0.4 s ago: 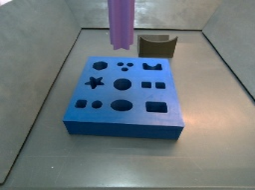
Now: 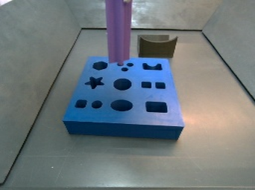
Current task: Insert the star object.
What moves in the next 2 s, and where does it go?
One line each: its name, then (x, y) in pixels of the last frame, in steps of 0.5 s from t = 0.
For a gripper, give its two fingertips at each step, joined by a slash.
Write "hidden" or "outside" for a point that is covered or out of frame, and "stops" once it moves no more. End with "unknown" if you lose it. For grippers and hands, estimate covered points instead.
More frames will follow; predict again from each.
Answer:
purple star peg: (119, 21) (106, 33) (87, 41) (89, 53) (94, 61)
gripper: outside (109, 18)/(91, 13) (87, 32)/(74, 25) (88, 43)/(77, 36) (95, 57)/(84, 50)

